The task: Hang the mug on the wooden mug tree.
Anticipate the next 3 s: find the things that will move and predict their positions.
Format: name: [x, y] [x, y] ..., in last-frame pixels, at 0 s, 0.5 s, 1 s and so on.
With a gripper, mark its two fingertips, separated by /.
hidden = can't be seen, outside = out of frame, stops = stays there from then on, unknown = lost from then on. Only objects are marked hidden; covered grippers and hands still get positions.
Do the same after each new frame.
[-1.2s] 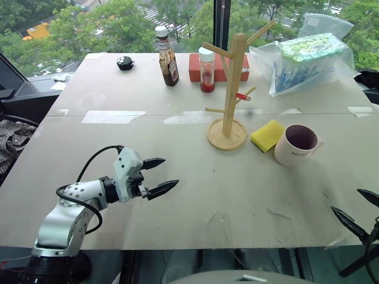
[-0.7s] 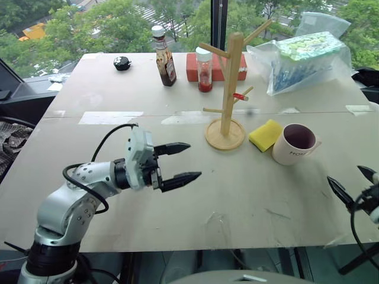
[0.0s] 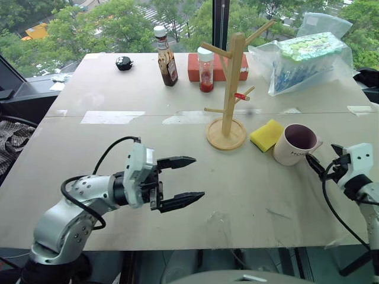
pale pink mug: [297, 145] [295, 148] [278, 146] [254, 133] [237, 118] [232, 118] [242, 116]
left gripper: [197, 160]/[205, 193] [189, 161]/[198, 193] [172, 155]/[183, 185] [159, 152]/[171, 180] [160, 159]/[172, 188] [157, 159]/[170, 187] [159, 157]/[175, 179]
right gripper: [306, 154]/[331, 144] [304, 154]/[318, 147] [287, 140]/[291, 135] [263, 114]/[264, 109] [246, 101]/[248, 96] [248, 110]/[254, 101] [278, 131]/[294, 112]

